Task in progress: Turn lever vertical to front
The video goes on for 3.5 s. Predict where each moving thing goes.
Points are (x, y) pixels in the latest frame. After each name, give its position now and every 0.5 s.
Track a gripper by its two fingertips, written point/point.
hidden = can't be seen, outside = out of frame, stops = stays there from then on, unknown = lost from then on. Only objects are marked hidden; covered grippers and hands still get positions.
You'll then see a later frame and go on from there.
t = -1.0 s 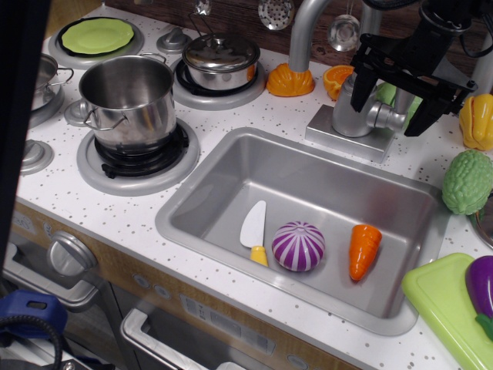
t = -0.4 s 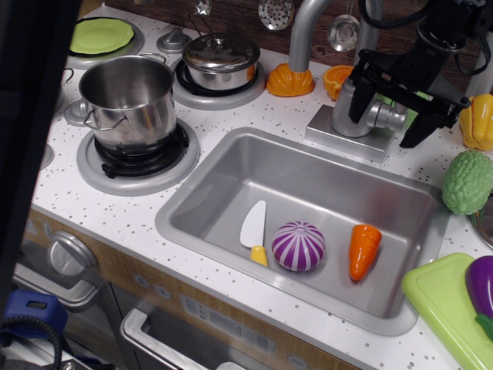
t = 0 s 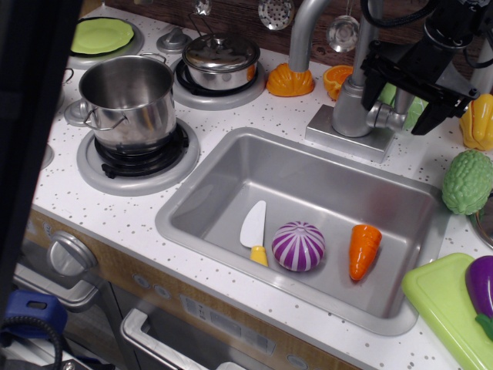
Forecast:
silver faucet lever: (401, 99) (401, 99) (401, 99) (401, 100) (399, 106) (396, 116) (391, 130) (389, 136)
black gripper: (366, 109)/(416, 133) (373, 92)/(422, 118) (380, 82)/(426, 108) (387, 85)/(421, 103) (386, 99)/(414, 111) (381, 116)/(410, 127) (372, 143)/(401, 152) (369, 153)/(398, 162)

